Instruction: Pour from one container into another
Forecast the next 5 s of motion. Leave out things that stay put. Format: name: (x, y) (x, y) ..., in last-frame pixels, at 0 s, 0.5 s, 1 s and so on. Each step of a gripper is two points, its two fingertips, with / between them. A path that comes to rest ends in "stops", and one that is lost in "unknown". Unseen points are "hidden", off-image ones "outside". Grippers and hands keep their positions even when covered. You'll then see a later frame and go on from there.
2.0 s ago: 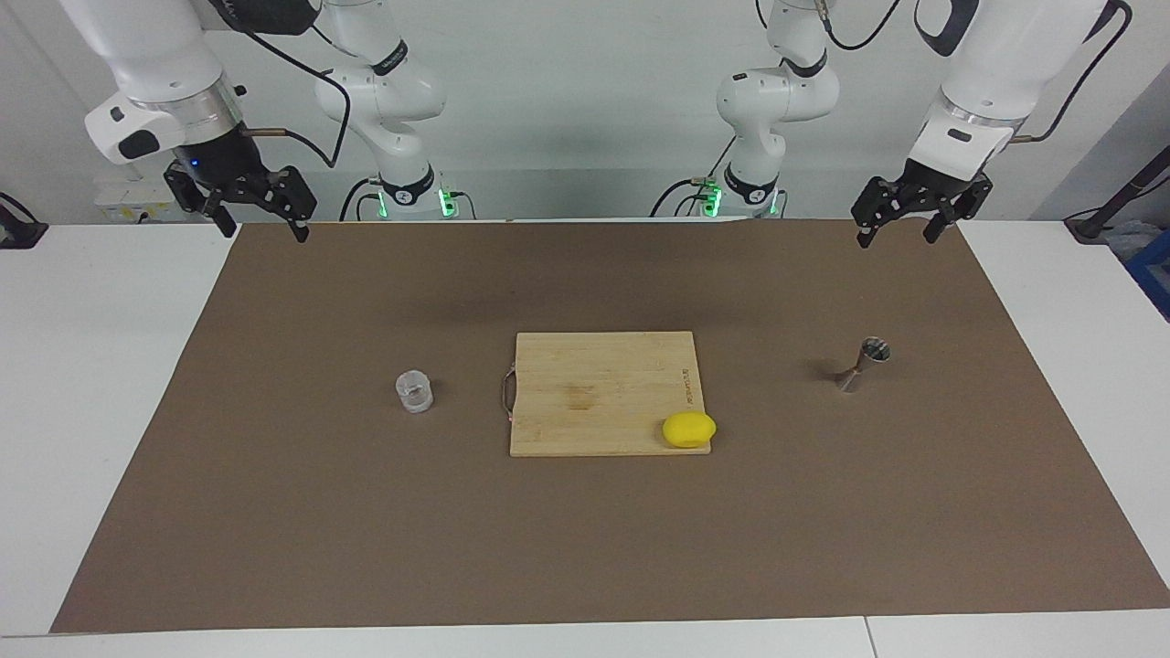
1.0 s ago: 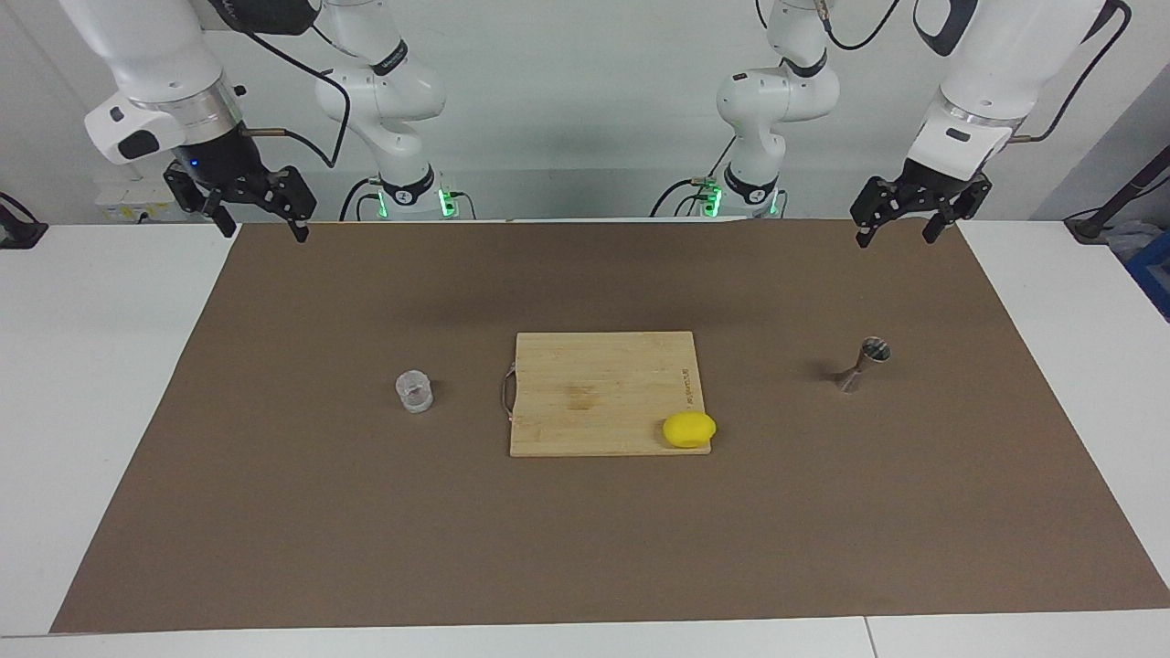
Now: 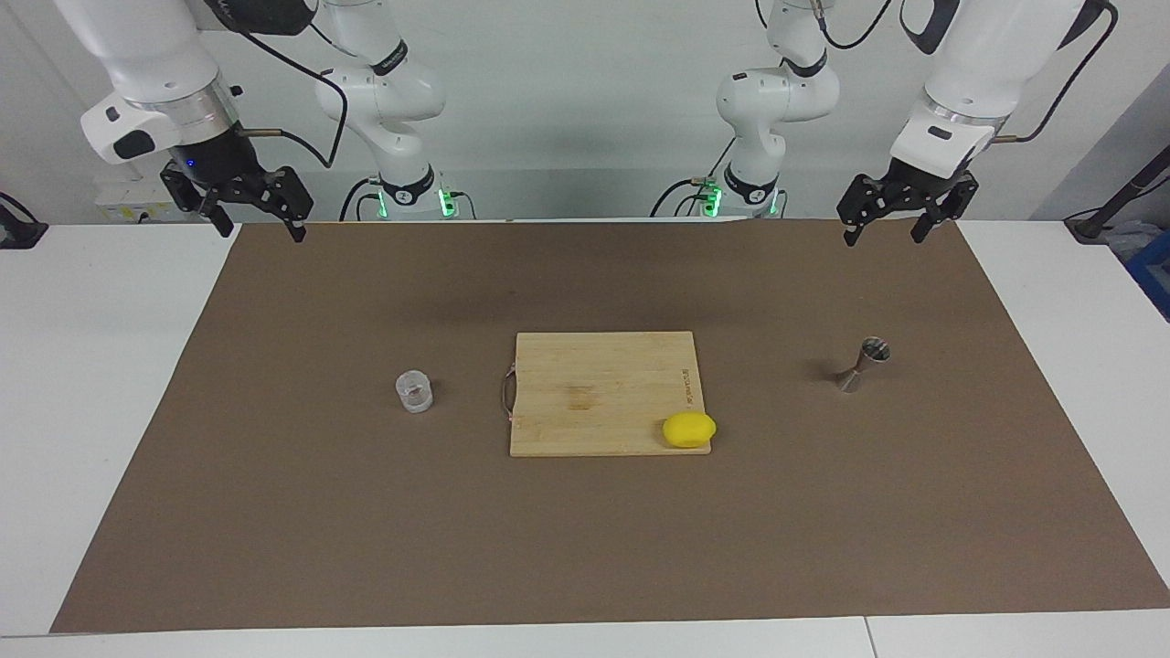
robot's left gripper: (854, 239)/(916, 236) (883, 238)/(936, 235) (915, 259)/(953, 253) (930, 274)/(960, 290) (936, 290)/(964, 329) (916, 301)/(941, 350) (909, 299)/(931, 350) (888, 310)/(909, 357) (879, 323)/(902, 367) (871, 328)/(896, 372) (862, 331)/(887, 375)
robot's right gripper: (230, 232)/(298, 236) (229, 230)/(292, 239) (230, 230)/(267, 247) (254, 257)/(268, 285) (321, 300)/(330, 337) (341, 322)/(332, 369) (366, 347)/(356, 395) (387, 354)/(381, 401) (399, 367)/(392, 414) (409, 369)/(403, 416) (416, 373)/(409, 419)

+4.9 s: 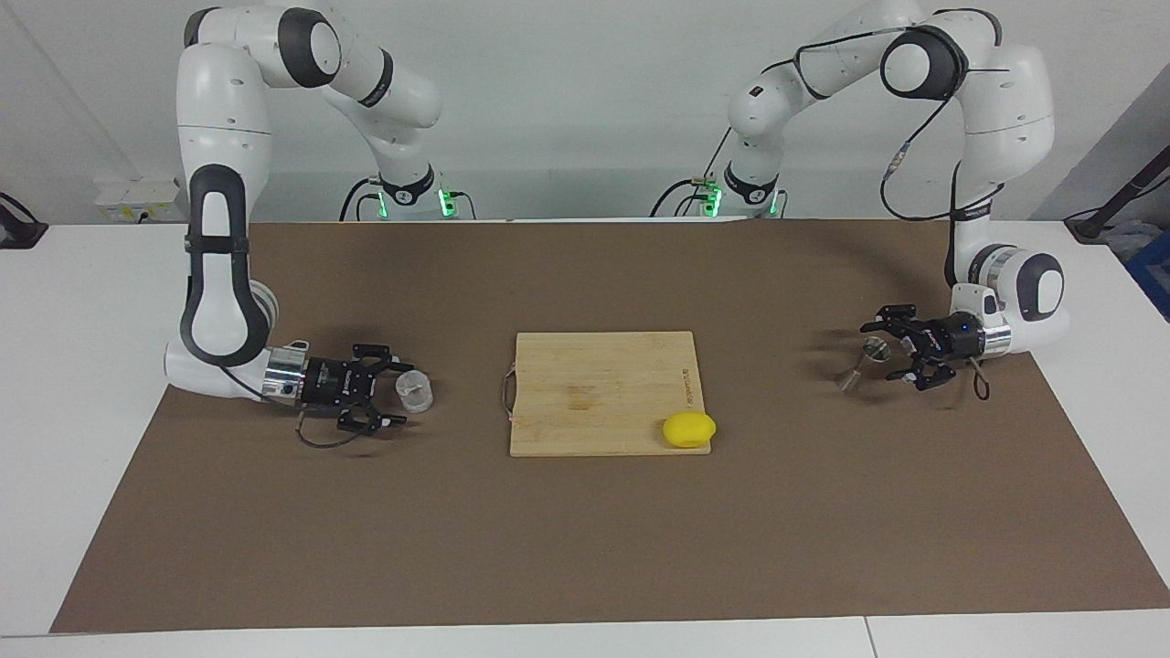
small clear cup: (415, 391) (415, 392) (415, 392) (415, 393) (413, 395) (405, 395) (399, 383) (403, 378) (420, 371) (453, 364) (474, 361)
metal jigger: (865, 364) (864, 364) (863, 364) (863, 364) (858, 363) (836, 358) (770, 339) (705, 334) (646, 352) (609, 358) (590, 365)
robot's left gripper: (864, 331)/(889, 375) (859, 333)/(882, 374) (860, 334)/(879, 370) (860, 339)/(873, 364) (859, 339)/(871, 364) (838, 330)/(849, 355) (773, 307)/(779, 333) (699, 305)/(706, 332) (637, 324)/(646, 350) (597, 332)/(608, 356) (577, 340)/(588, 364)
robot's right gripper: (415, 373)/(408, 419) (418, 376)/(413, 417) (420, 378)/(415, 415) (422, 385)/(419, 410) (421, 386)/(418, 411) (413, 388)/(409, 413) (409, 374)/(403, 401) (411, 368)/(404, 395) (426, 362)/(420, 389) (459, 354)/(455, 380) (479, 353)/(476, 379)

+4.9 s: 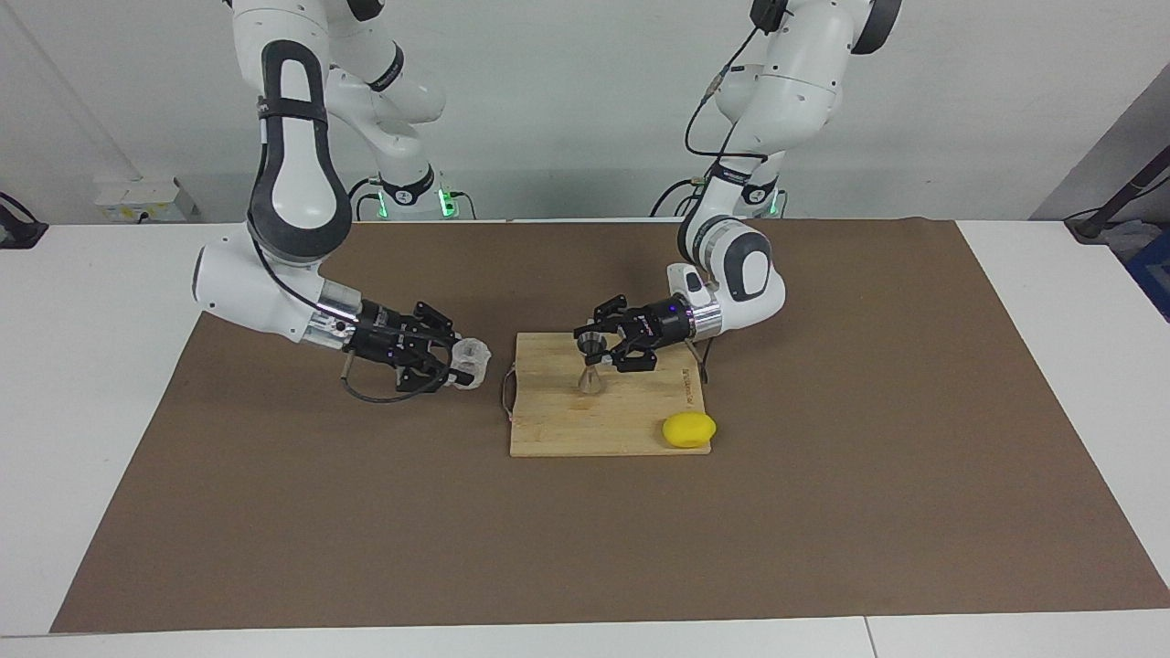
small clear cup: (470, 362) (493, 355) (501, 353) (525, 345) (535, 340) (548, 336) (555, 335) (561, 336) stops
robot's left gripper: (577, 337)/(588, 360) (574, 347)/(586, 370) (575, 340)/(594, 379) (578, 340)/(599, 382) (611, 347)/(634, 389) (656, 340)/(676, 380) (737, 319)/(757, 357) (791, 286)/(805, 324) (856, 278)/(866, 316) (904, 268)/(912, 305) (918, 248)/(921, 283)
robot's right gripper: (474, 353)/(471, 379) (496, 345)/(495, 370) (505, 342)/(506, 368) (526, 340)/(527, 365) (536, 336)/(538, 361) (545, 334)/(547, 359) (553, 332)/(558, 357) (555, 332)/(560, 356) stops

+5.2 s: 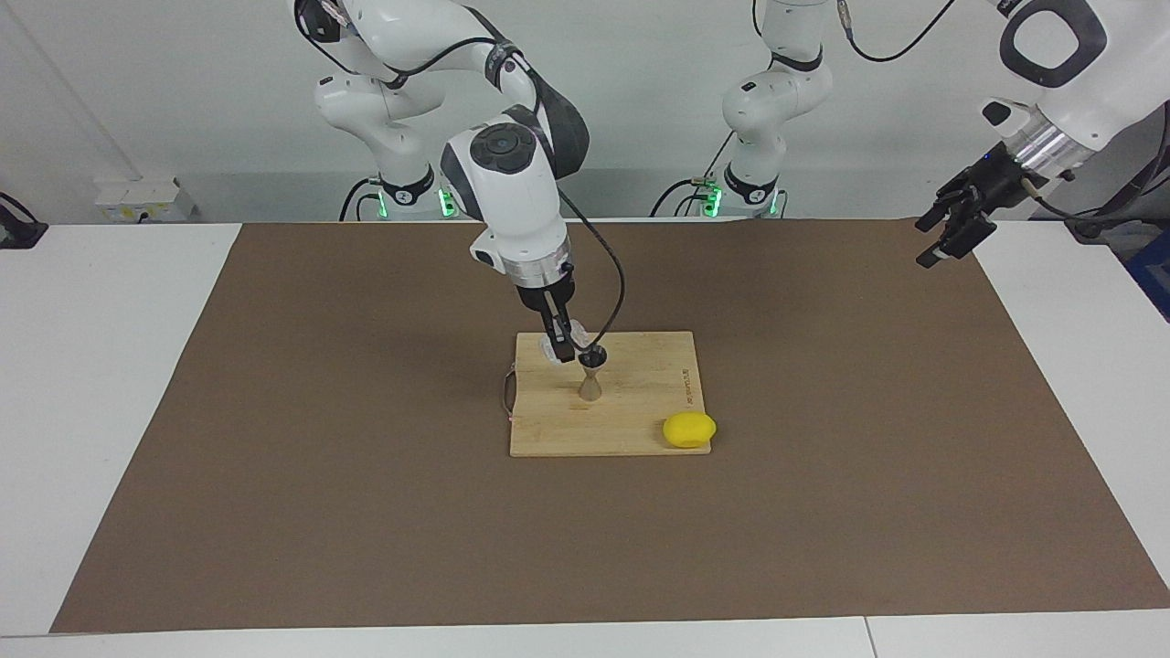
robot's left gripper: (922, 230)/(925, 263) (923, 210)/(925, 241) (901, 203)/(923, 244) (883, 187)/(929, 225) (868, 194)/(927, 211) (873, 194)/(932, 205) (878, 189)/(937, 200) (883, 192)/(944, 197) (872, 207)/(933, 215) (881, 235)/(943, 242) (888, 235)/(951, 240)

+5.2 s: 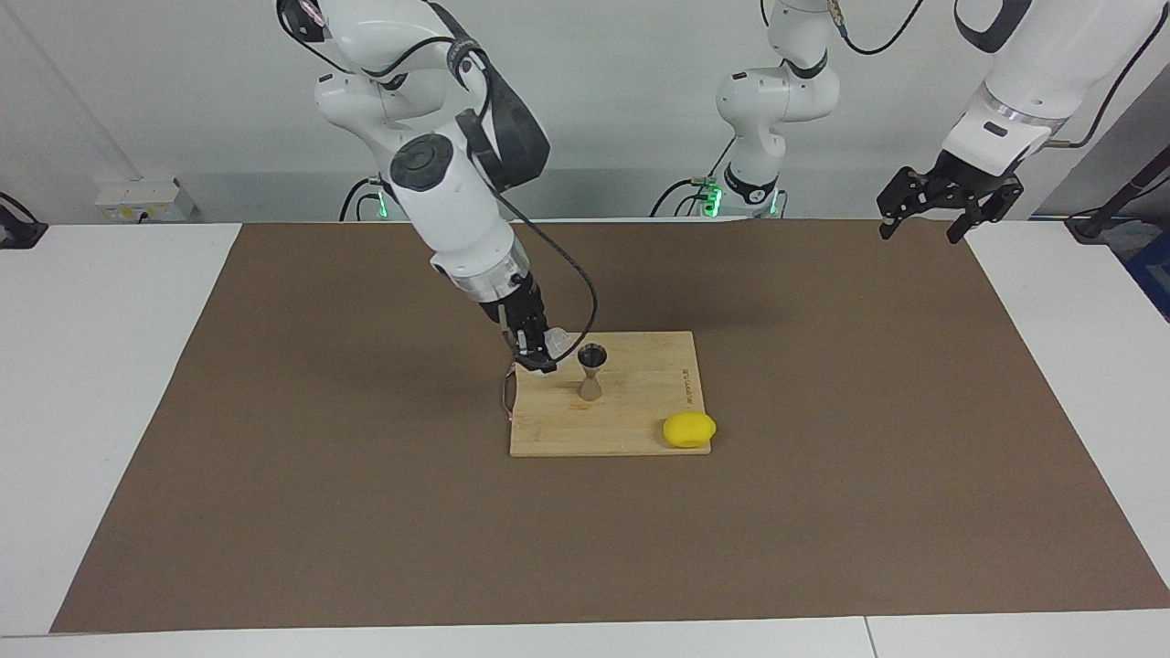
small clear cup: (550, 347) (498, 368) (448, 380) (415, 391) (422, 402) (421, 400) (414, 396) (406, 395) (399, 397) stops
robot's left gripper: (890, 232)/(952, 235) (876, 235)/(939, 239) (870, 245)/(931, 247) (867, 250)/(927, 249) (869, 249)/(928, 247) (868, 249)/(928, 248) (869, 250)/(929, 249) (870, 251)/(930, 250) (888, 249)/(948, 246) stops
robot's right gripper: (545, 344)/(547, 369) (491, 364)/(485, 393) (440, 375)/(432, 402) (424, 380)/(416, 405) (429, 398)/(421, 422) (439, 390)/(432, 414) (423, 387)/(415, 411) (417, 386)/(409, 410) (407, 388)/(398, 411) (406, 390)/(396, 413) (401, 379)/(383, 422)

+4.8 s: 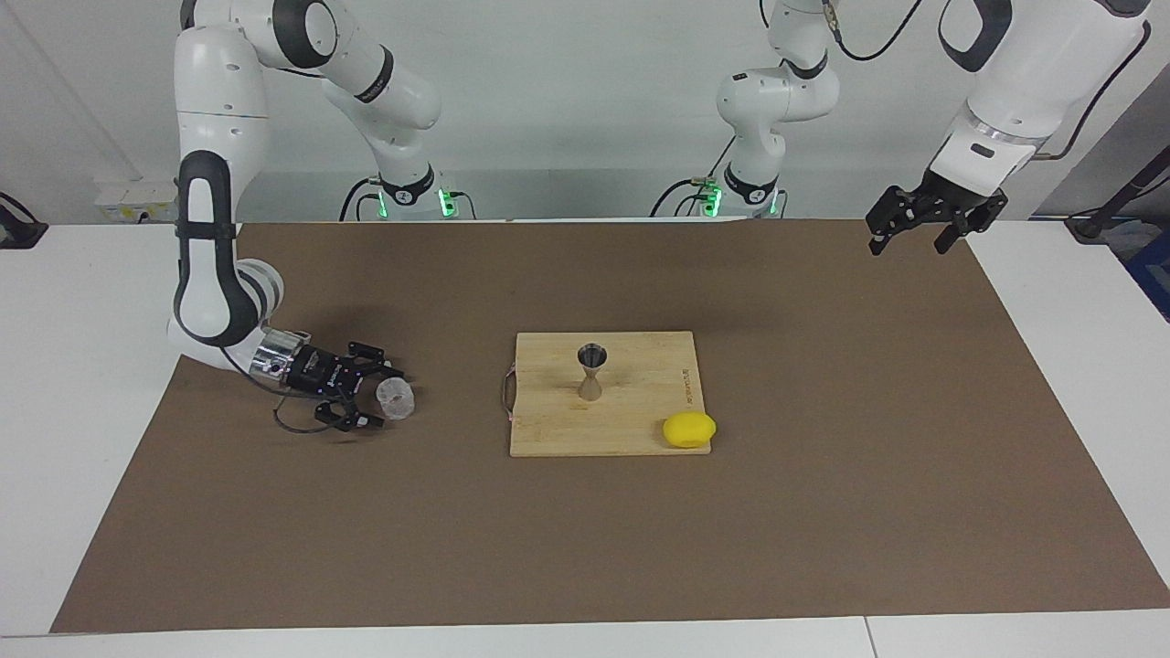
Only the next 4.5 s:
robot's left gripper: (879, 249)/(940, 247) (881, 249)/(941, 247) (877, 249)/(937, 247) (873, 248)/(933, 248) (872, 250)/(933, 249) (866, 251)/(927, 251) (868, 248)/(929, 248) (892, 249)/(953, 245) (896, 250)/(957, 246) (896, 230)/(957, 226)
robot's right gripper: (403, 380)/(385, 422) (390, 369)/(371, 413) (352, 337)/(344, 376) (324, 322)/(344, 351) (307, 315)/(353, 332) (272, 268)/(326, 281) (242, 233)/(301, 241) (255, 224)/(319, 231) (239, 222)/(304, 231) (238, 221)/(303, 230)

